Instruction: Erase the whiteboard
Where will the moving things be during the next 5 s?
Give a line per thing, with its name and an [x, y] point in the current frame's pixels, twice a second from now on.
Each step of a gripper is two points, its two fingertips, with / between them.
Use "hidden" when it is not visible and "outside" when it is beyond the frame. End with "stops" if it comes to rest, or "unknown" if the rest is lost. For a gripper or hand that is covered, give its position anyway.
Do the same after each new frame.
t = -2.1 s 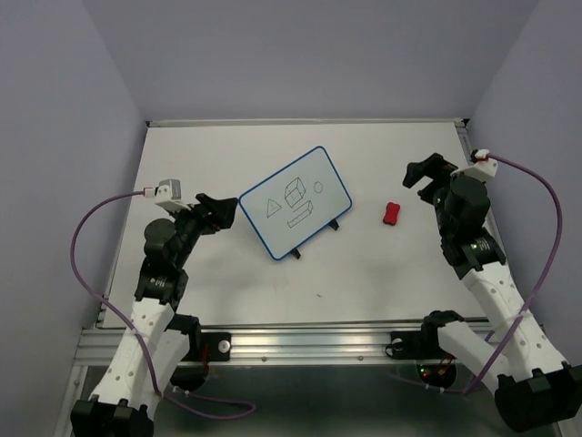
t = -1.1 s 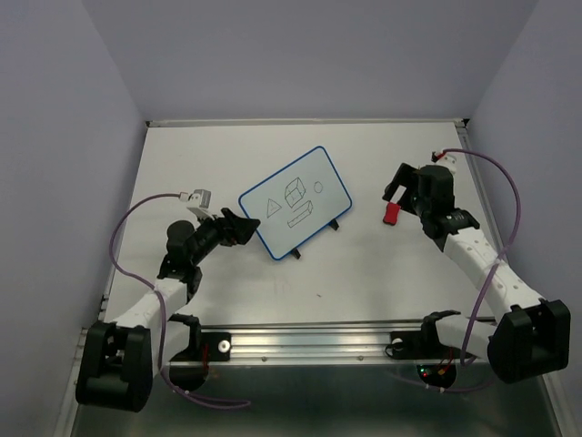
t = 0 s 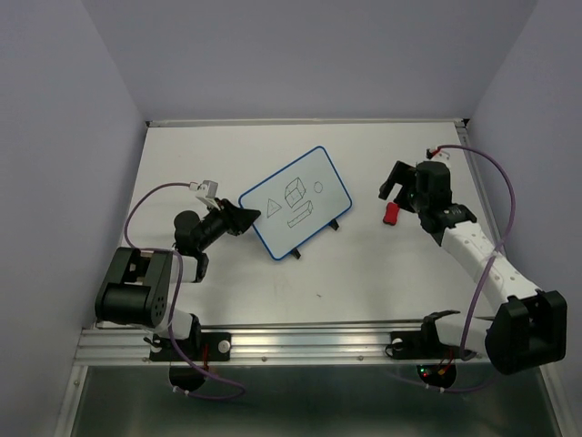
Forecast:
red eraser: [391, 214] [391, 214] [391, 214] [391, 214] [366, 205] [312, 194] [291, 196] [299, 195] [304, 195] [274, 215] [273, 210]
robot's right gripper: [382, 186]/[410, 197] [382, 196]/[409, 208] [387, 201]/[409, 212] [385, 208]/[399, 215] [371, 199]/[379, 201] [306, 190]/[312, 187] [279, 205]/[285, 200] [298, 188]/[305, 185] [300, 189]/[306, 185] [266, 219]/[271, 213] [286, 195]/[294, 191]

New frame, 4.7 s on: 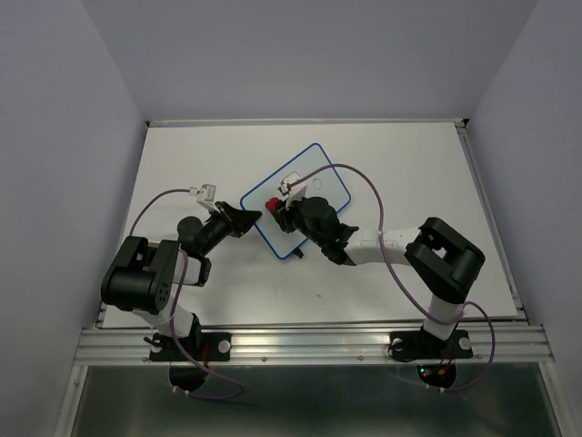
red eraser: [276, 210] [271, 210] [269, 208] [324, 174] [295, 188] [304, 190] [315, 196] [292, 217] [311, 210] [315, 207] [293, 225]
robot's right gripper: [273, 208]/[280, 203] [276, 203]/[282, 198] [266, 207]/[272, 201] [318, 172]/[326, 169] [279, 192]/[285, 187] [297, 184]/[304, 180] [319, 191]/[326, 189] [279, 228]/[285, 222] [309, 203]/[315, 200] [316, 202]/[323, 199] [278, 237]/[283, 231]

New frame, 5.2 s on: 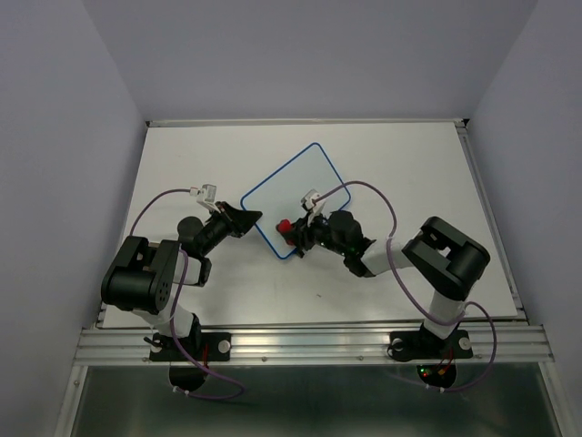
red eraser: [286, 231] [329, 203] [297, 218] [298, 215] [333, 194] [292, 218] [301, 210] [350, 191] [375, 190] [385, 212] [386, 215]
robot's right gripper: [283, 230]/[289, 225] [323, 202]/[330, 199] [291, 220]/[296, 215] [294, 214]/[300, 209] [327, 193]/[333, 190] [287, 220]/[292, 214] [297, 209]/[302, 205] [352, 185]/[359, 183] [375, 187]/[382, 189] [386, 207]/[393, 210] [380, 211]/[404, 221]

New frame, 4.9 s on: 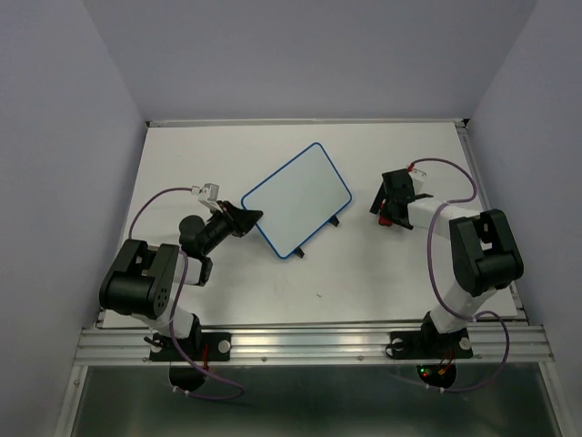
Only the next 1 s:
robot's left gripper: [259, 210]/[261, 211] [241, 201]/[259, 203] [199, 213]/[217, 198]
robot's right gripper: [380, 210]/[403, 220] [379, 203]/[406, 216] [394, 179]/[421, 195]

